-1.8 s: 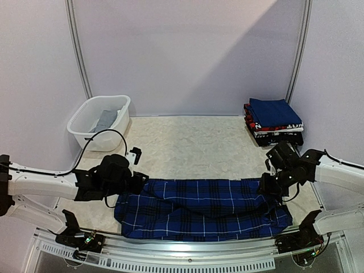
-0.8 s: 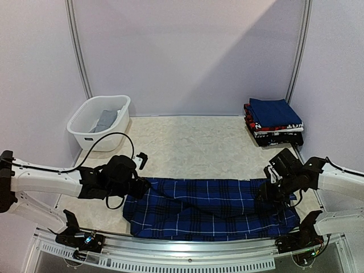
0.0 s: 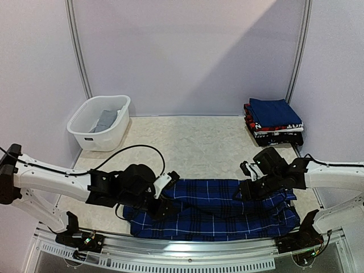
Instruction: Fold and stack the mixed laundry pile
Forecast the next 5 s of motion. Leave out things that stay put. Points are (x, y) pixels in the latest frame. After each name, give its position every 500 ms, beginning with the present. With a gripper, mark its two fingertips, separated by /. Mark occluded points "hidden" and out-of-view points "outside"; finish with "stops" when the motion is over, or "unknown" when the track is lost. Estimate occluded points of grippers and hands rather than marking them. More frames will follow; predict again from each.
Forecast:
blue plaid shirt: (211, 209) (212, 203) (213, 197) (214, 191) (204, 183) (204, 183) (204, 183) (204, 183) (202, 180) (198, 178) (194, 176)
robot's left gripper: (173, 207)/(177, 211) (200, 222)/(203, 226) (197, 217)/(200, 221) (184, 191)/(188, 193) (171, 175)/(175, 176) (163, 178)/(170, 181) (155, 192)/(165, 196) (163, 189)/(170, 190) (169, 178)/(169, 178) (167, 163)/(167, 163) (166, 155)/(166, 155)
robot's right gripper: (232, 198)/(241, 198) (237, 191)/(247, 190) (243, 195)/(253, 195) (238, 194)/(248, 193) (229, 186)/(239, 185) (228, 176)/(247, 175) (237, 177)/(256, 177) (238, 181)/(253, 182) (237, 185)/(248, 185) (226, 199)/(238, 199) (215, 209)/(227, 208)

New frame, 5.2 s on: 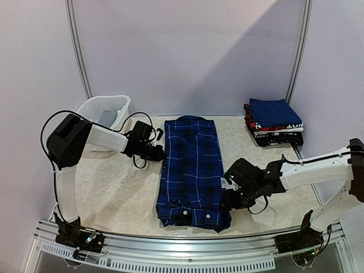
robot's left gripper: (163, 157)/(164, 157) (147, 158)/(155, 159) (131, 159)/(153, 164) (133, 177)/(153, 182) (145, 195)/(160, 203) (149, 211)/(162, 218) (158, 215)/(169, 218) (154, 211)/(166, 215) (164, 215)/(169, 216) (169, 218)/(169, 218) (172, 218)/(172, 218)
robot's right gripper: (219, 207)/(232, 206) (227, 189)/(243, 186) (222, 185)/(243, 182) (224, 192)/(244, 188) (222, 201)/(239, 198) (221, 216)/(234, 217) (220, 219)/(228, 220) (219, 219)/(227, 219) (219, 219)/(225, 219) (226, 219)/(226, 219) (230, 211)/(230, 211)

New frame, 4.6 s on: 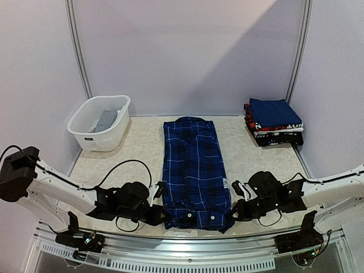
blue plaid shirt: (195, 177) (194, 173) (194, 170) (193, 166) (193, 161) (192, 156) (192, 155) (191, 152) stops
robot's left gripper: (170, 218)/(170, 218) (172, 217)/(172, 217) (170, 211)/(170, 211) (170, 194)/(170, 194) (166, 166)/(167, 166) (167, 159)/(167, 159) (168, 157)/(168, 157) (168, 156)/(169, 156) (156, 150)/(171, 148) (152, 154)/(166, 155) (157, 168)/(168, 170)
robot's right gripper: (227, 218)/(227, 218) (231, 210)/(231, 210) (231, 203)/(231, 203) (226, 187)/(226, 187) (226, 164)/(226, 164) (222, 152)/(222, 152) (219, 148)/(219, 148) (217, 149)/(217, 149) (207, 140)/(221, 139) (210, 141)/(227, 138) (192, 164)/(203, 158)

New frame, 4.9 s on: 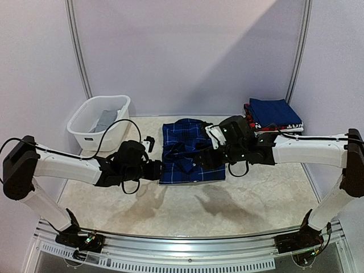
robot's left gripper: (154, 166)/(166, 167) (157, 174)/(168, 176) (160, 179)/(168, 181) (164, 181)/(166, 181) stops
robot's right gripper: (194, 161)/(205, 155) (188, 171)/(198, 167) (181, 171)/(192, 169) (179, 171)/(190, 169) (184, 163)/(185, 162) (186, 143)/(189, 143) (184, 155)/(193, 152) (187, 164)/(197, 161) (188, 168)/(195, 166) (191, 163)/(191, 163) (193, 137)/(194, 137)

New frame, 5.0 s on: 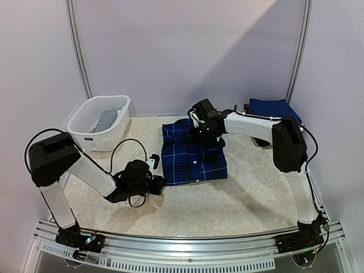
blue plaid shirt: (193, 152) (193, 153) (193, 153) (192, 154) (192, 154) (192, 154) (192, 157) stops
robot's left gripper: (166, 181)/(166, 181) (166, 182)/(166, 182) (165, 181)/(165, 181) (164, 182)/(164, 182) (164, 182)/(164, 182) (164, 182)/(164, 182) (163, 186)/(163, 186) (150, 184)/(160, 186) (158, 169)/(166, 172) (184, 177)/(189, 179) (191, 182)/(196, 183)
robot's right gripper: (193, 138)/(193, 138) (191, 130)/(200, 128) (200, 130)/(217, 126) (221, 166)/(238, 167) (215, 172)/(227, 174) (219, 172)/(221, 172) (221, 185)/(221, 185) (228, 185)/(236, 185) (232, 169)/(242, 169) (224, 165)/(233, 165) (220, 166)/(229, 166)

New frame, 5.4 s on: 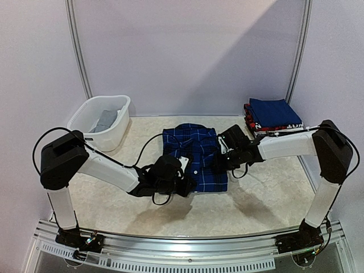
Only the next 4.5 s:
robot's left gripper: (192, 183)/(196, 184) (192, 184)/(196, 186) (193, 185)/(196, 186) (191, 181)/(195, 182) (189, 155)/(193, 156) (177, 158)/(180, 158) (172, 158)/(176, 158) (165, 144)/(182, 151) (168, 166)/(183, 185) (189, 178)/(193, 197)
robot's right gripper: (211, 166)/(218, 165) (204, 156)/(211, 156) (197, 134)/(203, 135) (210, 135)/(217, 135) (200, 151)/(205, 151) (195, 153)/(199, 153) (198, 154)/(203, 155) (206, 135)/(213, 136) (228, 161)/(241, 162) (241, 152)/(256, 155)

